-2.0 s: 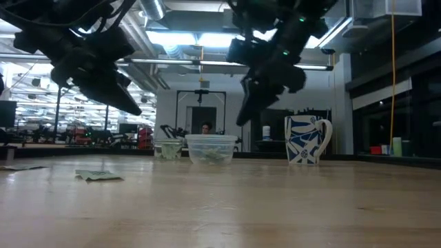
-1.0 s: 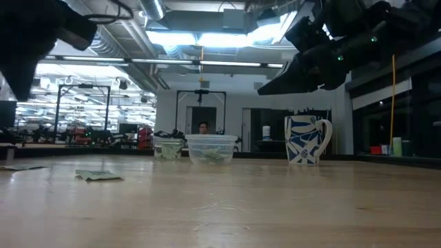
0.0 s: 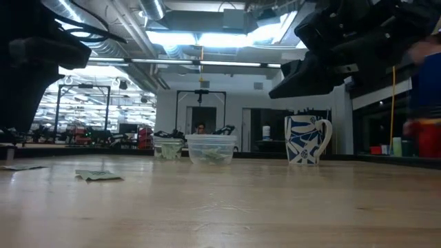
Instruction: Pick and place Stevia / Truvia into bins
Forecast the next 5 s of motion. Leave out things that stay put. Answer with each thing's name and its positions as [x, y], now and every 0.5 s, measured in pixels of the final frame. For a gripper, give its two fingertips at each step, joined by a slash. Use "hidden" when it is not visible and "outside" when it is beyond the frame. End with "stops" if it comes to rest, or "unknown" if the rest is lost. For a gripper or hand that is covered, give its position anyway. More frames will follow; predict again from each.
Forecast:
pale green sweetener packet: [23, 167] [23, 167] [23, 167] [23, 167] [25, 166] [29, 163] [44, 129] [85, 95] [116, 103] [143, 116] [156, 122]
robot's left gripper: [5, 127]/[21, 130] [2, 146]/[20, 151] outside/[15, 169] outside/[16, 169] outside/[13, 178] [7, 178]/[8, 178] [29, 136]/[29, 136] [80, 96]/[80, 96] [108, 106]/[108, 106] [137, 119]/[137, 119] [155, 124]/[155, 124]
robot's right gripper: [270, 95]/[270, 95] [277, 105]/[276, 105] [278, 103]/[278, 103] stops

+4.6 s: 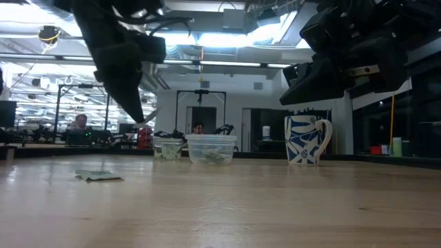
pale green sweetener packet: [148, 118] [158, 123] [164, 124] [166, 128] [167, 136] [167, 139] [167, 140] [168, 143] [168, 147] stops
robot's left gripper: [141, 121]/[141, 121] [157, 125]/[157, 125] [162, 125]/[162, 125] [163, 125]/[163, 125] [163, 139]/[163, 139] [163, 140]/[163, 140] [162, 140]/[162, 140] [161, 137]/[163, 137] [167, 121]/[168, 120] [168, 130]/[168, 130] [168, 133]/[168, 133]
robot's right gripper: [282, 102]/[282, 102] [278, 104]/[278, 104] [264, 101]/[264, 101] [262, 98]/[262, 98] stops

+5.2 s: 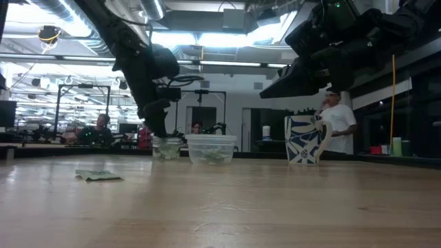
robot's left gripper: [166, 140]/[166, 140] [162, 146]/[162, 146] [168, 135]/[168, 135] [172, 105]/[172, 105] [164, 85]/[164, 85] [140, 80]/[140, 80] [129, 81]/[129, 81] [84, 114]/[84, 114] [64, 110]/[63, 110] [87, 109]/[82, 106] [112, 100]/[102, 97]
robot's right gripper: [260, 95]/[260, 95] [260, 95]/[260, 95] [260, 96]/[260, 96] [261, 96]/[260, 96] [261, 96]/[260, 96] [261, 96]/[260, 96] [263, 101]/[263, 101] [267, 84]/[266, 84] [275, 74]/[275, 74] [285, 67]/[284, 68] [285, 68]/[284, 68]

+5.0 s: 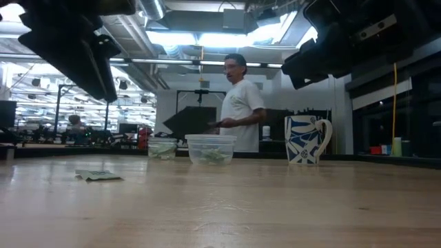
green printed sweetener packet: [99, 176] [96, 176] [105, 175] [105, 173] [106, 145] [134, 94] [169, 89] [205, 83] [224, 80] [232, 79] [235, 76]
robot's left gripper: [112, 100]/[102, 97] [98, 161]/[78, 170] [88, 181]/[69, 188] [76, 186]/[75, 186] [82, 150]/[82, 150] [120, 99]/[120, 99] [164, 90]/[164, 90] [202, 99]/[202, 99] [217, 88]/[217, 88] [221, 86]/[221, 86] [223, 86]/[223, 86]
robot's right gripper: [285, 68]/[284, 68] [285, 69]/[285, 69] [285, 69]/[285, 69] [285, 69]/[285, 69] [285, 69]/[285, 69] [285, 69]/[285, 69] [283, 56]/[282, 57] [263, 67]/[262, 69] [257, 68]/[255, 75] [250, 66]/[250, 74] [247, 64]/[248, 73]

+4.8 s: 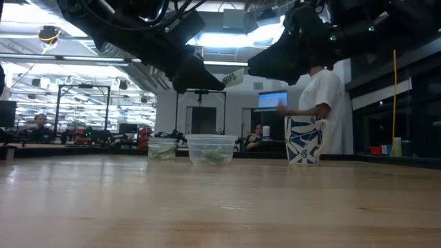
green printed sweetener packet: [233, 79] [237, 72] [234, 76] [231, 77] [228, 79] [224, 85] [216, 106] [208, 128] [206, 146] [209, 149] [209, 150]
robot's left gripper: [222, 87]/[222, 87] [227, 80]/[227, 80] [224, 84]/[224, 84] [217, 88]/[217, 88] [214, 81]/[214, 82] [207, 73]/[209, 77] [204, 72]/[204, 73] [194, 88]/[194, 88] [193, 89]/[193, 89] [186, 84]/[186, 84] [147, 70]/[147, 70]
robot's right gripper: [247, 64]/[248, 72] [240, 71]/[241, 79] [228, 70]/[231, 77] [232, 76]/[232, 77] [232, 77]/[232, 77] [232, 78]/[232, 78] [231, 111]/[231, 111] [211, 132]/[211, 132] [210, 130]/[211, 130] [224, 73]/[224, 73] [256, 73]/[256, 73]

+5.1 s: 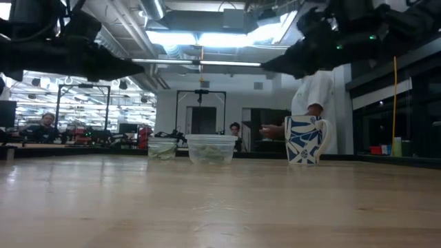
robot's left gripper: [145, 70]/[145, 70] [134, 74]/[134, 74] [124, 76]/[124, 76] [123, 73]/[123, 72] stops
robot's right gripper: [261, 68]/[261, 68] [291, 62]/[291, 62] [303, 57]/[303, 57] [311, 56]/[311, 56] [330, 58]/[330, 58] [341, 53]/[341, 53] [342, 56]/[342, 56] [345, 54]/[344, 55] [345, 54]/[344, 55] [345, 54]/[344, 55] [348, 51]/[347, 52]

